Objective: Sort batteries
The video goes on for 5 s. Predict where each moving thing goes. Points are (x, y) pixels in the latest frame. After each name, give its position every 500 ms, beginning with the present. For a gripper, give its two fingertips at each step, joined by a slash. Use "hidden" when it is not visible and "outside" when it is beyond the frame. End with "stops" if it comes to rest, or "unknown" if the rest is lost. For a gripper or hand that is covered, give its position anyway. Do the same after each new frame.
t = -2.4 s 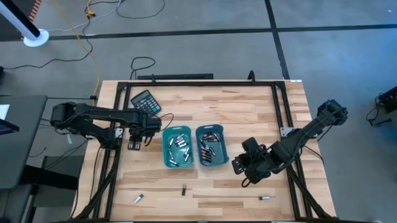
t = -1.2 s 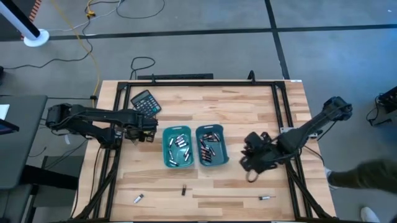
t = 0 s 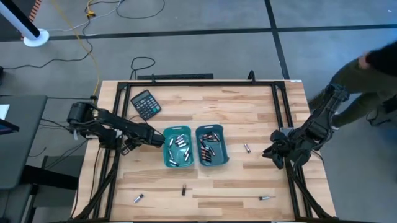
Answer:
robot's left gripper: (131, 144)/(135, 141) (132, 143)/(134, 143) (137, 141)/(137, 141) (135, 126)/(135, 126) (146, 132)/(150, 135) (138, 130)/(140, 140) (127, 131)/(127, 141) (123, 133)/(123, 143) (127, 134)/(127, 144) stops
robot's right gripper: (262, 156)/(263, 153) (262, 156)/(263, 152) (260, 153)/(262, 149) (255, 148)/(257, 145) (243, 147)/(245, 144) (234, 153)/(236, 151) (227, 159)/(229, 157) (226, 160)/(228, 158) stops

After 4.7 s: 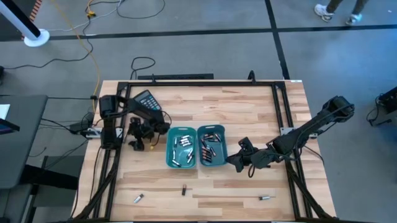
robot's left gripper: (127, 135)/(128, 145) (126, 134)/(127, 143) (122, 134)/(125, 143) (122, 139)/(126, 148) (124, 143)/(131, 151) (134, 142)/(141, 149) (132, 138)/(139, 144) (126, 143)/(133, 150) (124, 149)/(127, 153) (126, 150)/(127, 151) (131, 144)/(132, 146)

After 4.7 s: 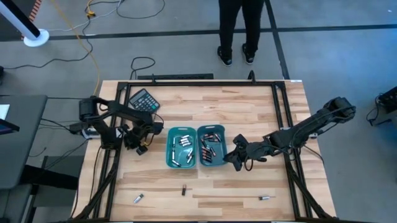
robot's left gripper: (127, 147)/(128, 149) (135, 141)/(136, 142) (169, 116)/(170, 117) (208, 132)/(209, 134) (210, 144)/(211, 146) (209, 143)/(211, 146) (203, 135)/(205, 139) (183, 151)/(185, 155) (179, 154)/(180, 158) (173, 153)/(174, 157) (172, 154)/(174, 158)
robot's right gripper: (222, 159)/(224, 157) (222, 159)/(224, 157) (222, 157)/(223, 155) (223, 161)/(225, 159) (227, 169)/(229, 166) (235, 174)/(235, 170) (242, 164)/(244, 161) (249, 150)/(253, 146) (245, 148)/(251, 143) (239, 148)/(244, 143) (239, 162)/(240, 154)

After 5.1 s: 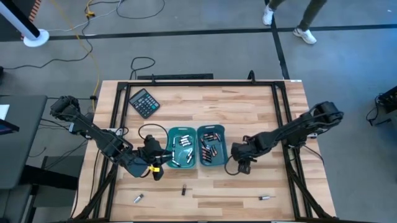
robot's left gripper: (172, 153)/(174, 157) (171, 159)/(172, 163) (163, 160)/(164, 164) (156, 159)/(157, 164) (152, 163)/(151, 166) (150, 161)/(149, 166) (150, 161)/(149, 165) (151, 160)/(150, 164) (156, 172)/(156, 176) (148, 187)/(150, 190) (139, 195)/(142, 198)
robot's right gripper: (239, 162)/(240, 156) (243, 158)/(244, 158) (248, 145)/(248, 145) (195, 143)/(195, 142) (186, 154)/(186, 154) (182, 155)/(184, 151) (181, 153)/(184, 149) (196, 145)/(198, 141) (234, 163)/(237, 159) (250, 178)/(252, 175) (251, 184)/(254, 180)

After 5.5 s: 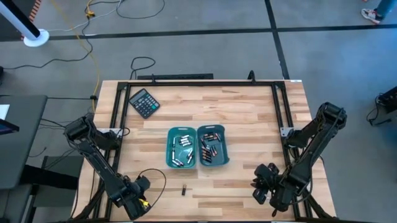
robot's left gripper: (136, 195)/(140, 200) (137, 198)/(142, 203) (137, 196)/(138, 197) (143, 194)/(144, 195) (153, 169)/(154, 170) (185, 138)/(186, 139) (186, 148)/(186, 149) (185, 146)/(186, 150) (186, 144)/(187, 149) (178, 140)/(179, 145) (157, 154)/(158, 158)
robot's right gripper: (251, 185)/(253, 181) (250, 186)/(252, 182) (250, 186)/(252, 182) (251, 187)/(253, 183) (250, 186)/(252, 182) (245, 180)/(247, 177) (242, 177)/(245, 174) (241, 175)/(244, 172) (241, 176)/(244, 173) (240, 176)/(243, 173) (251, 188)/(253, 184)

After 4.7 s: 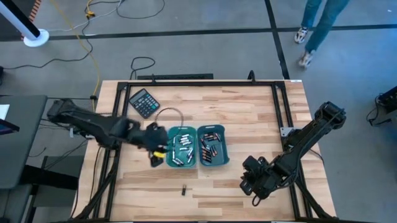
robot's left gripper: (170, 144)/(171, 150) (155, 156)/(156, 160) (156, 156)/(156, 160) stops
robot's right gripper: (241, 178)/(243, 175) (259, 193)/(261, 188) (270, 203)/(270, 194) (266, 203)/(266, 194) (265, 199)/(265, 198) (270, 191)/(270, 190) (269, 183)/(269, 183) (269, 184)/(269, 183) (268, 183)/(268, 182) (263, 179)/(263, 178) (248, 170)/(249, 169)

